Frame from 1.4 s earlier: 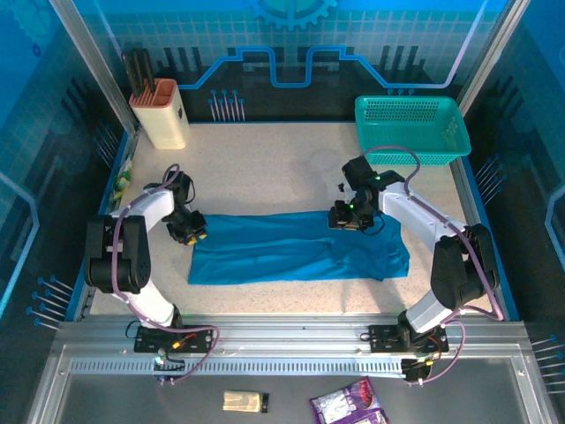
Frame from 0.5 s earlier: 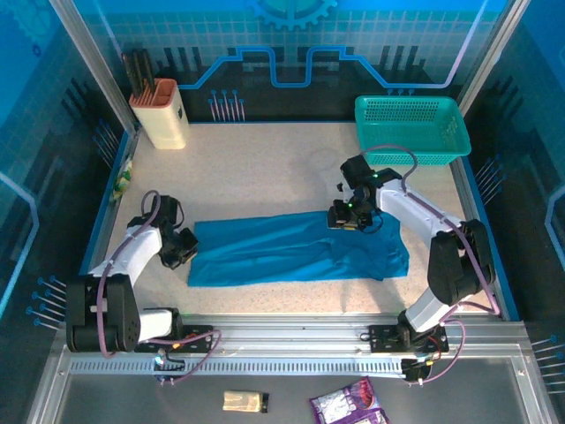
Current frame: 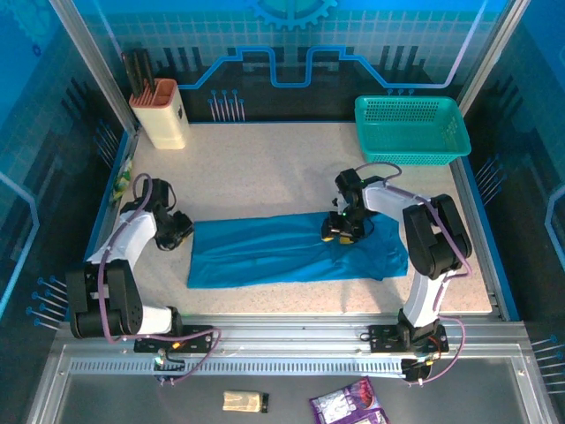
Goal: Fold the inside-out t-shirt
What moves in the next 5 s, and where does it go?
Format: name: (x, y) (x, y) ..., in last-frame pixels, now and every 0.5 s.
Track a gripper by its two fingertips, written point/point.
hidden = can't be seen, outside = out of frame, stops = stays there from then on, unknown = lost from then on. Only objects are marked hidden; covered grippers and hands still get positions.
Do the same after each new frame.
blue t-shirt: (298, 249) (297, 248) (297, 246) (292, 243) (290, 242) (290, 241) (290, 241) (290, 241) (290, 241) (296, 241) (320, 241)
robot's left gripper: (185, 238)/(190, 234) (234, 234)/(238, 233) (221, 240)/(225, 237) (216, 232)/(219, 229) (214, 225)/(218, 222) (213, 252)/(217, 248) (213, 248)/(216, 244) (212, 248)/(216, 243) (210, 248)/(214, 243) (209, 246)/(213, 241) (205, 244)/(209, 239)
robot's right gripper: (326, 239)/(341, 242) (336, 237)/(356, 241) (350, 250)/(371, 258) (366, 242)/(379, 246) (369, 253)/(378, 256) (379, 249)/(379, 249) (380, 252)/(385, 254) (378, 232)/(393, 235) (375, 239)/(393, 241) (380, 239)/(389, 241) (393, 239)/(394, 239)

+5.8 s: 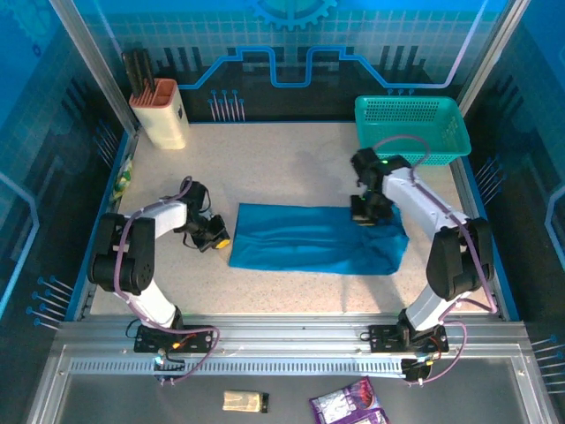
blue t-shirt: (320, 238) (281, 238) (274, 236) (265, 236) (262, 238) (282, 240) (302, 243) (309, 250) (300, 246) stops
robot's left gripper: (227, 243)/(227, 243) (228, 242)/(228, 242) (227, 242)/(228, 242) (220, 241)/(220, 241) (202, 241)/(205, 239) (217, 253)/(219, 251) (238, 249)/(241, 247) (264, 262)/(266, 261) (260, 220)/(261, 219) (249, 208)/(255, 203) (250, 213)/(258, 207)
robot's right gripper: (364, 223)/(365, 223) (270, 223)/(271, 223) (259, 220)/(260, 220) (240, 222)/(240, 222) (220, 214)/(233, 215) (272, 215)/(281, 216) (328, 242)/(338, 244) (331, 263)/(341, 266) (298, 276)/(308, 279) (324, 201)/(331, 204) (321, 199)/(325, 200)

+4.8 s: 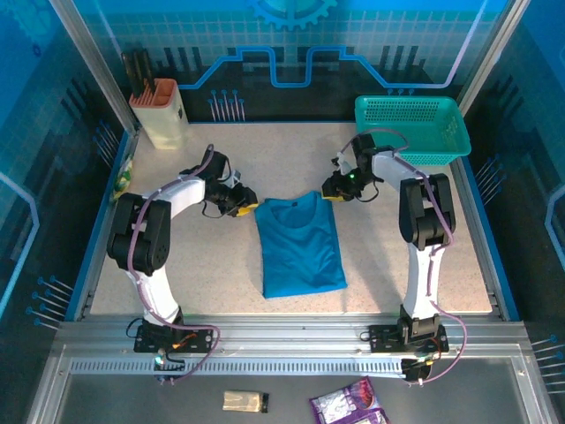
blue t-shirt: (299, 246) (299, 246) (299, 244) (299, 237) (301, 232) (302, 232) (304, 231) (306, 233) (309, 234) stops
robot's left gripper: (250, 210)/(257, 205) (254, 213)/(261, 207) (257, 208)/(257, 207) (265, 191)/(265, 191) (265, 192)/(271, 189) (317, 223)/(318, 223) (317, 265)/(317, 265) (315, 270)/(315, 270) stops
robot's right gripper: (322, 197)/(329, 199) (324, 202)/(325, 202) (326, 201)/(326, 202) (333, 193)/(334, 193) (339, 193)/(339, 194) (341, 187)/(341, 187) (342, 188)/(343, 188) (348, 196)/(349, 196) (358, 199)/(358, 199) (359, 206)/(372, 212) (351, 212)/(361, 218)

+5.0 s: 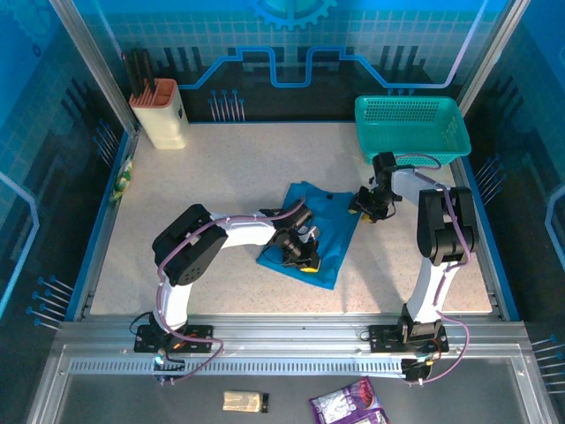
blue t-shirt: (312, 235) (312, 235) (305, 237) (298, 238) (294, 240) (295, 242) (295, 242) (293, 240) (293, 240) (293, 240) (298, 243)
robot's left gripper: (316, 270)/(316, 270) (317, 270)/(317, 270) (317, 270)/(317, 270) (304, 247)/(312, 247) (240, 209)/(248, 205) (253, 218)/(254, 217) (269, 207)/(270, 207) (258, 209)/(263, 207) (257, 197)/(265, 195) (259, 201)/(267, 200) (275, 206)/(276, 206)
robot's right gripper: (351, 212)/(361, 218) (352, 209)/(360, 213) (354, 209)/(356, 211) (333, 195)/(333, 195) (310, 197)/(311, 197) (311, 198)/(311, 198) (311, 199)/(312, 199) (321, 201)/(321, 201) stops

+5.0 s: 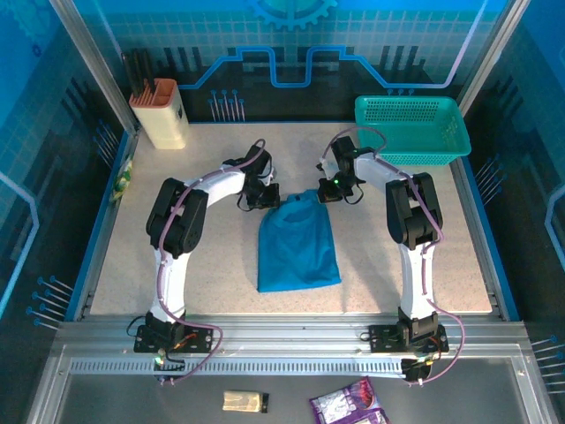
blue t-shirt: (298, 243) (294, 215) (289, 180) (288, 142) (277, 207) (271, 216) (269, 220) (269, 226) (269, 228) stops
robot's left gripper: (275, 206)/(276, 206) (259, 189)/(260, 189) (254, 142)/(255, 142) (257, 128)/(258, 128) (245, 200)/(245, 200) (237, 197)/(238, 197) (237, 198)/(237, 198) (235, 208)/(238, 207) (235, 199)/(241, 198) (247, 251)/(249, 250) (253, 225)/(256, 224)
robot's right gripper: (321, 202)/(321, 202) (325, 186)/(326, 186) (324, 142)/(325, 142) (328, 131)/(328, 131) (315, 212)/(316, 211) (305, 199)/(305, 199) (303, 198)/(303, 198) (302, 209)/(306, 209) (297, 201)/(305, 201) (296, 243)/(300, 244) (290, 229)/(295, 231)

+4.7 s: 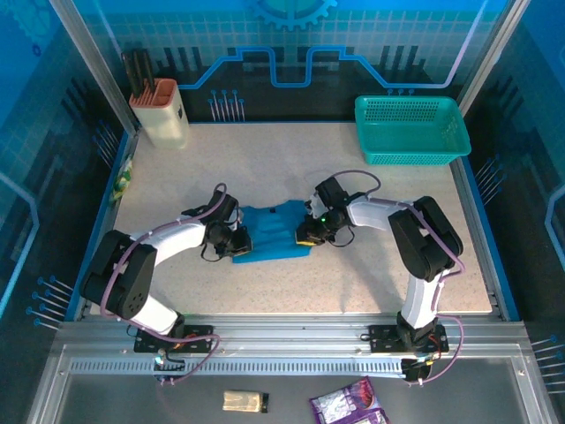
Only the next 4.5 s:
blue t-shirt: (270, 231) (271, 232) (271, 232) (271, 232) (254, 224) (225, 211) (190, 182) (185, 178) stops
robot's left gripper: (247, 250)/(249, 249) (259, 217)/(262, 216) (258, 219)/(262, 218) (225, 234)/(240, 230) (234, 234)/(236, 233) (193, 210)/(195, 210) (159, 183)/(162, 181) (153, 181)/(157, 178) (142, 170)/(156, 158) (154, 183)/(180, 169)
robot's right gripper: (297, 242)/(301, 243) (285, 226)/(290, 228) (287, 230)/(294, 232) (293, 224)/(300, 226) (297, 222)/(303, 224) (307, 221)/(314, 223) (312, 222)/(318, 224) (318, 224)/(324, 226) (338, 207)/(356, 212) (365, 196)/(393, 201)

